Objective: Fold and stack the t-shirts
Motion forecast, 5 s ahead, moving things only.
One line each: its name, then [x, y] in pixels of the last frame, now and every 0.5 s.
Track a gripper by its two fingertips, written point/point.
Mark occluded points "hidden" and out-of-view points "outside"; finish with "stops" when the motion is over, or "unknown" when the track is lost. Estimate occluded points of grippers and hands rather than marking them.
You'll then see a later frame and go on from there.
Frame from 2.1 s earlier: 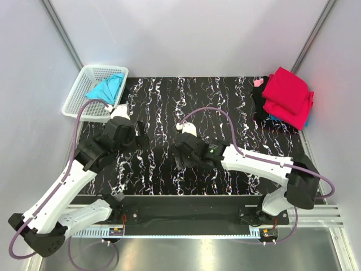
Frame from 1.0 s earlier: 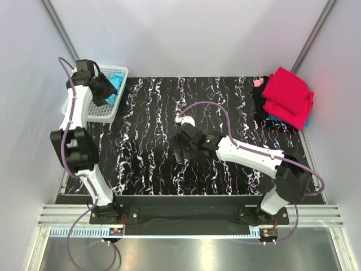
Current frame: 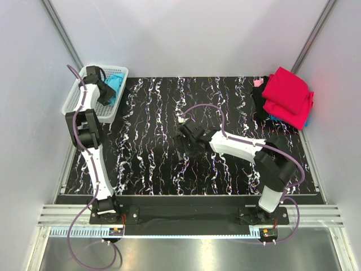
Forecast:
turquoise t-shirt: [107, 90] [108, 89] [113, 87] [150, 104] [199, 156] [201, 159] stops
robot's left gripper: [109, 103]/[113, 97] [112, 103]/[112, 103] [114, 71]/[114, 71] [170, 70]/[170, 70] [119, 98]/[142, 90] [150, 130]/[170, 127] [168, 145]/[184, 140] [168, 147]/[184, 143] [168, 150]/[184, 146] [172, 155]/[189, 151] [175, 157]/[192, 154]
robot's right gripper: [180, 157]/[194, 153] [179, 156]/[193, 153] [179, 154]/[194, 151] [208, 130]/[225, 134] [210, 134]/[227, 138] [211, 141]/[228, 145] [218, 157]/[219, 157] [217, 163]/[219, 164] [222, 150]/[222, 150] [230, 137]/[235, 138] [224, 169]/[226, 170]

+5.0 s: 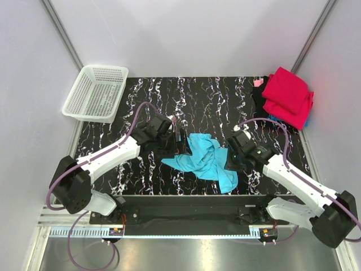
turquoise t-shirt: [202, 160] [202, 160] [202, 160] [201, 159] [198, 152] [197, 154] [196, 158] [191, 160] [180, 165] [177, 167] [172, 168]
robot's left gripper: [175, 157]/[192, 154] [176, 157]/[192, 153] [174, 158]/[191, 154] [174, 156]/[191, 153] [186, 154]/[201, 150] [207, 142]/[224, 141] [191, 154]/[191, 154] [163, 137]/[163, 137] [126, 170]/[146, 163] [134, 161]/[153, 153] [135, 154]/[146, 148]
robot's right gripper: [225, 168]/[228, 168] [222, 187]/[225, 188] [219, 190]/[225, 191] [221, 182]/[221, 182] [232, 143]/[232, 143] [238, 144]/[238, 144] [239, 147]/[239, 147] [235, 149]/[235, 149] [233, 147]/[233, 147] [230, 146]/[230, 146] [229, 150]/[229, 150]

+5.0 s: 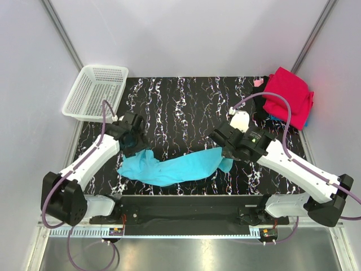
turquoise t-shirt: [172, 168] [172, 168] [173, 168] [180, 168] [183, 171] stops
robot's left gripper: [135, 154]/[146, 148] [123, 162]/[134, 155] [135, 160]/[135, 160] [157, 154]/[157, 154] [158, 175]/[166, 175] [148, 173]/[164, 173] [167, 168]/[175, 168] [176, 169]/[183, 170] [175, 172]/[181, 173] [173, 169]/[180, 170] [170, 174]/[176, 175]
robot's right gripper: [229, 150]/[229, 150] [228, 151]/[228, 151] [229, 150]/[229, 150] [226, 151]/[226, 151] [225, 149]/[225, 149] [224, 149]/[224, 149] [226, 156]/[226, 156] [224, 160]/[224, 160] stops

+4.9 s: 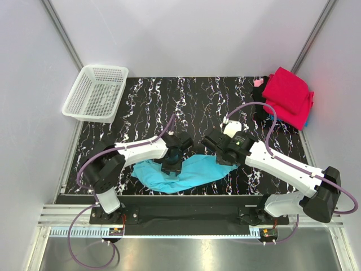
turquoise t-shirt: [181, 173] [181, 173] [181, 173] [180, 172] [176, 169] [172, 165] [169, 160] [166, 156] stops
robot's left gripper: [170, 174]/[176, 174] [171, 173]/[171, 173] [159, 163]/[172, 163] [153, 170]/[164, 170] [151, 169]/[151, 169] [147, 142]/[147, 142] [141, 121]/[141, 121] [134, 168]/[151, 163] [138, 172]/[154, 168] [149, 163]/[160, 161] [155, 161]/[164, 160]
robot's right gripper: [225, 159]/[225, 159] [225, 159]/[225, 159] [225, 160]/[225, 160] [225, 160]/[225, 160] [227, 157]/[227, 157] [233, 146]/[233, 146] [234, 124]/[234, 124] [232, 148]/[232, 148] stops

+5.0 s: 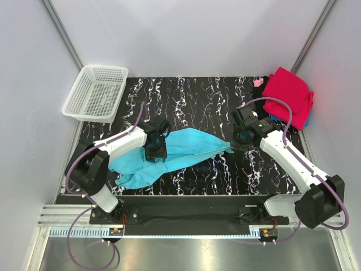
robot's left gripper: [155, 161]/[164, 160] [154, 163]/[161, 161] [156, 160]/[164, 158] [155, 163]/[163, 162] [157, 166]/[160, 165] [155, 163]/[155, 163] [134, 148]/[136, 148] [118, 154]/[132, 151] [132, 158]/[143, 156] [139, 148]/[148, 145] [140, 147]/[148, 145]
robot's right gripper: [233, 149]/[233, 149] [234, 150]/[234, 150] [234, 150]/[234, 150] [235, 150]/[235, 150] [235, 151]/[235, 151] [236, 150]/[236, 150] [240, 146]/[240, 146] stops

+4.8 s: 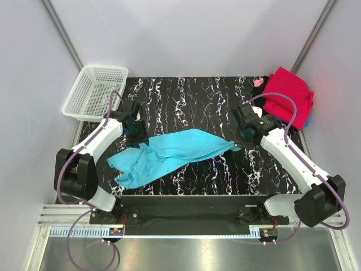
turquoise t-shirt: [168, 155] [168, 155] [168, 155] [168, 155] [172, 151] [175, 156] [174, 154] [177, 143] [178, 149] [178, 151] [177, 126]
robot's left gripper: [140, 147]/[148, 144] [140, 150]/[147, 148] [141, 153]/[146, 151] [144, 152]/[144, 152] [127, 136]/[127, 136] [106, 141]/[106, 141] [102, 103]/[102, 103] [95, 91]/[95, 91] [70, 133]/[70, 133] [111, 83]/[111, 83] [88, 88]/[88, 88]
robot's right gripper: [240, 146]/[240, 146] [240, 146]/[240, 146] [240, 146]/[240, 146] [240, 146]/[240, 146] [248, 145]/[248, 145] [271, 131]/[271, 131] [270, 135]/[270, 135] [275, 125]/[275, 125] [300, 138]/[300, 138] [264, 115]/[264, 115] [276, 109]/[276, 109]

